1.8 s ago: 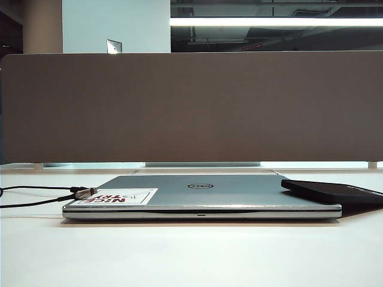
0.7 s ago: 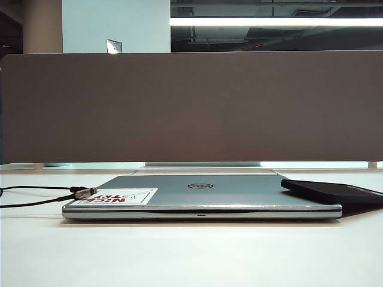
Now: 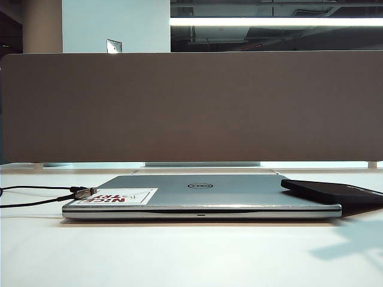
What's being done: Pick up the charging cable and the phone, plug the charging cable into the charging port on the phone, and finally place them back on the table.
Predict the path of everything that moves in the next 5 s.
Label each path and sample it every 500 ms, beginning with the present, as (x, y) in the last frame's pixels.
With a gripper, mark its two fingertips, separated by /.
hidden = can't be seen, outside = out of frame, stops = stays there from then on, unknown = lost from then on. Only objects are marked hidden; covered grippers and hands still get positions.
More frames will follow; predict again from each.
black charging cable with silver plug: (53, 201) (53, 201) (53, 201) (53, 201) (53, 201) (52, 201) (52, 203) (51, 184) (53, 158) (67, 143) (72, 144)
robot's left gripper: outside (62, 101)/(63, 101) (61, 153)/(62, 154) (48, 156)/(55, 194) (56, 162)/(58, 203) (65, 174)/(69, 216) (66, 198)/(66, 202) (64, 200)/(64, 201) (62, 150)/(64, 151) (108, 116)/(110, 116) (109, 113)/(110, 112)
robot's right gripper: outside outside outside outside outside outside outside outside outside (349, 5)/(350, 6) outside

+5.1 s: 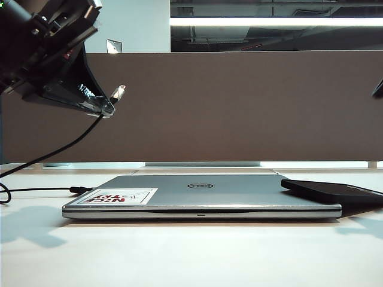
black smartphone: (336, 192) (336, 192) (336, 192) (336, 192) (333, 191) (325, 187) (316, 183) (308, 184) (305, 184) stops
robot's right gripper: (379, 92)/(380, 93) (337, 150)/outside (335, 163)/(382, 205) (333, 172)/(374, 218) (322, 175)/(357, 219) (321, 178)/(352, 218) (332, 191)/(345, 207) (340, 198)/(342, 199) (325, 179)/(351, 210) (326, 171)/(353, 209) (322, 167)/(344, 201)

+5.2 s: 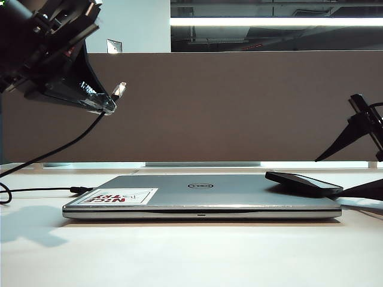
black smartphone: (304, 184) (304, 184) (303, 184) (300, 183) (296, 181) (293, 170) (325, 151) (372, 137) (382, 176) (377, 193) (378, 194)
robot's right gripper: (321, 167)/(344, 202) (321, 168)/(346, 204) (307, 171)/(334, 205) (301, 166)/(324, 200) (306, 173)/(323, 195) (308, 175)/(311, 180) (337, 125)/(342, 129) outside outside outside outside

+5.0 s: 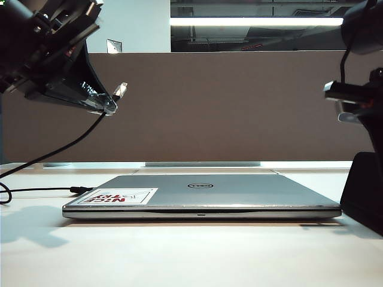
black charging cable with silver plug: (72, 142) (75, 147) (84, 162) (92, 197) (103, 226) (109, 235) (114, 229) stops
black smartphone: (378, 194) (371, 185) (352, 157) (280, 111) (252, 113) (230, 123) (204, 135) (200, 130) (197, 131) (200, 137) (198, 134)
robot's left gripper: (111, 109)/(113, 109) (111, 110)/(113, 109) (127, 128)/(129, 127) (134, 167)/(136, 166) (147, 196)/(150, 195) (156, 211)/(159, 209) (171, 190)/(174, 189) stops
robot's right gripper: outside outside (348, 160)/(353, 161) (262, 105)/(265, 108) (246, 117)/(248, 120) (230, 119)/(231, 123) (203, 130)/(204, 135) (200, 125)/(201, 130) (195, 126)/(196, 131) (197, 135)/(198, 140) (197, 129)/(198, 133)

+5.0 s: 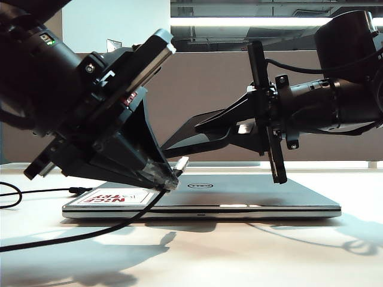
black charging cable with silver plug: (114, 228) (116, 224) (117, 224) (119, 226) (120, 229) (121, 231) (123, 232) (127, 242) (129, 243) stops
black smartphone: (197, 134) (197, 137) (196, 135) (194, 129) (195, 127) (195, 124) (195, 123) (196, 121) (196, 121) (196, 115) (198, 113)
robot's left gripper: (173, 188)/(175, 187) (175, 184)/(178, 182) (178, 181)/(180, 179) (178, 180)/(181, 178) (178, 182)/(181, 180) (178, 182)/(181, 180) (182, 177)/(184, 175) (183, 178)/(185, 176) (183, 177)/(186, 175) (185, 172)/(188, 170) (186, 173)/(188, 171)
robot's right gripper: (197, 129)/(198, 133) (195, 132)/(196, 136) (194, 131)/(196, 135) (193, 124)/(194, 129) (191, 122)/(192, 126) (191, 121)/(192, 125) (190, 120)/(191, 124) (188, 117)/(189, 122) (188, 120)/(189, 125) (187, 111)/(188, 115) (187, 109)/(187, 113)

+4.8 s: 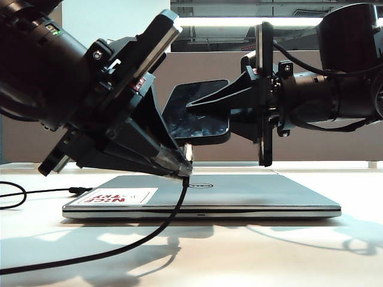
black charging cable with silver plug: (133, 245) (128, 235) (130, 235) (132, 242) (128, 239) (121, 230) (115, 214) (114, 208) (113, 204) (114, 204) (121, 205)
black smartphone: (196, 113) (201, 114) (204, 117) (205, 124) (204, 126) (203, 122) (198, 116) (198, 116) (198, 116) (198, 114) (214, 115)
robot's left gripper: (186, 172)/(188, 171) (186, 172)/(189, 170) (187, 170)/(190, 167) (188, 165)/(190, 163) (187, 164)/(189, 162) (178, 163)/(192, 151) (180, 162)/(197, 148) (180, 163)/(197, 150) (188, 163)/(191, 161) (192, 156)/(195, 154) (179, 146)/(201, 126)
robot's right gripper: (187, 109)/(188, 114) (190, 109)/(190, 114) (194, 113)/(194, 117) (193, 122)/(194, 127) (195, 122)/(196, 126) (196, 119)/(197, 123) (193, 112)/(194, 117) (193, 112)/(194, 116) (193, 112)/(194, 116) (191, 109)/(192, 114) (208, 111)/(209, 115)

